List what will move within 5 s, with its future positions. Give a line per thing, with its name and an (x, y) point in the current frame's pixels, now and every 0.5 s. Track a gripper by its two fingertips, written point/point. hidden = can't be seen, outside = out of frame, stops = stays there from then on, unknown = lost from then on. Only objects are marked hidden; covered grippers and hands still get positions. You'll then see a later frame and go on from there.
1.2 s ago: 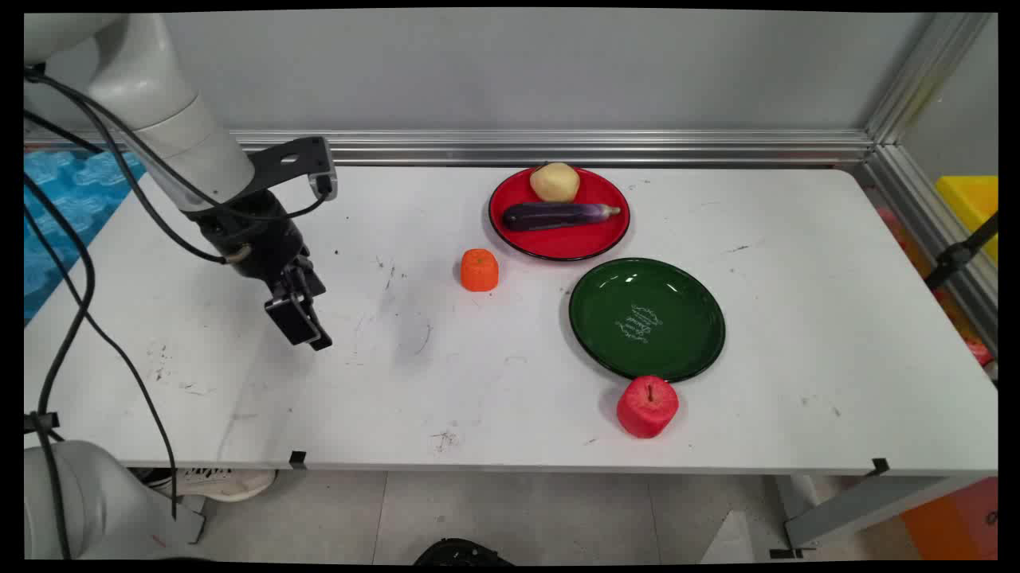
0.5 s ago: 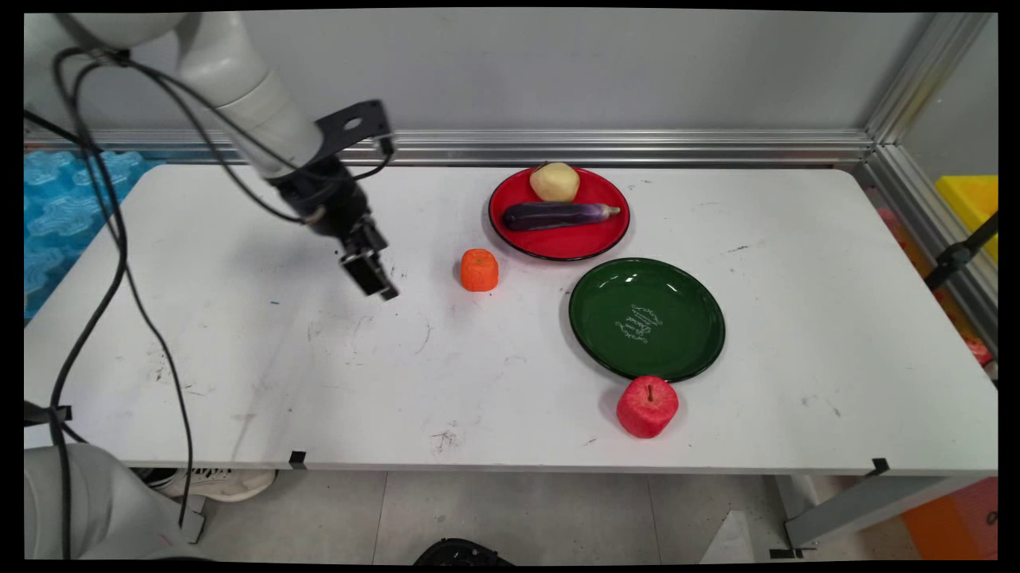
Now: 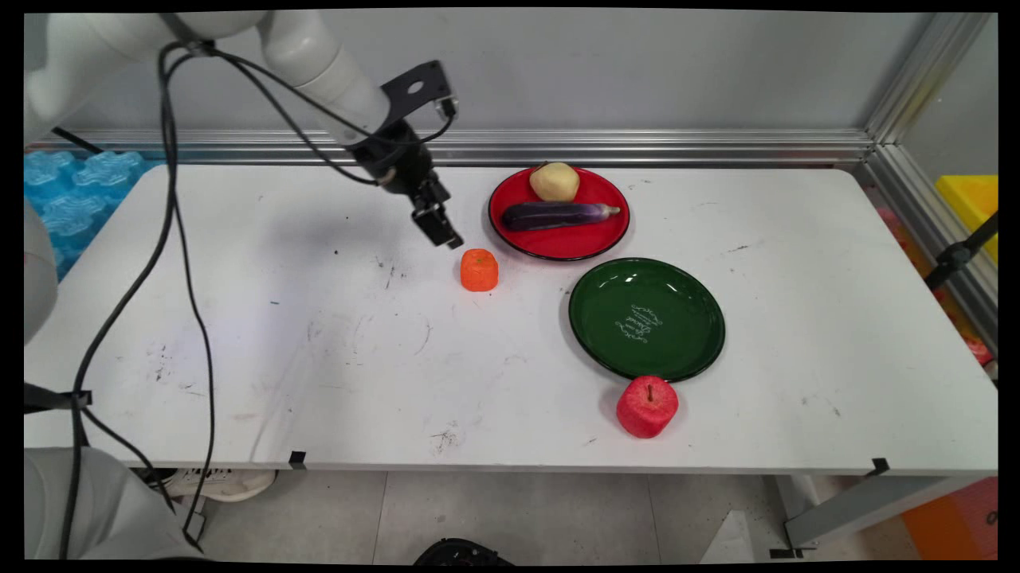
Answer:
purple eggplant: (556, 215) (556, 215) (556, 215) (556, 215) (556, 215) (556, 215) (556, 216) (556, 212) (555, 205) (532, 229) (501, 258)
robot gripper: (456, 245)/(446, 197) (476, 236)/(469, 191) (496, 227)/(492, 184) (513, 221)/(511, 179) (518, 226)/(517, 184) (523, 228)/(524, 191) (522, 226)/(525, 201) (519, 220)/(523, 202) (516, 213)/(520, 196) (492, 240)/(494, 221) (459, 269)/(464, 249)

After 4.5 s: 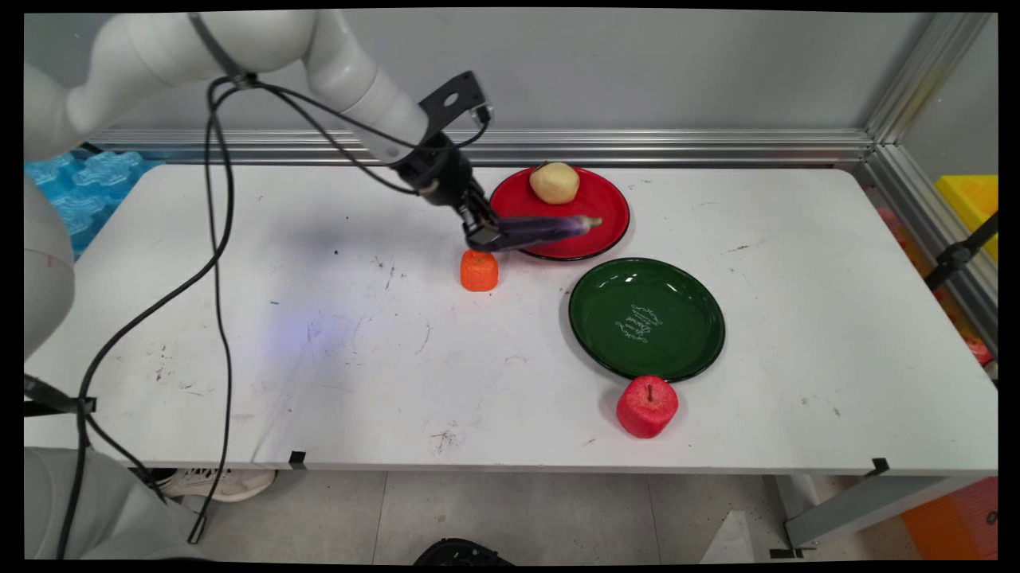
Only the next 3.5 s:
purple eggplant: (531, 231) (499, 260) (472, 286) (473, 295) (484, 296) (492, 302) stops
robot gripper: (491, 242)/(492, 223) (457, 271)/(462, 251) (427, 298)/(435, 277) (430, 307)/(438, 285) (443, 309)/(451, 286) (450, 315)/(458, 292) (449, 321)/(458, 289) (446, 325)/(457, 285)

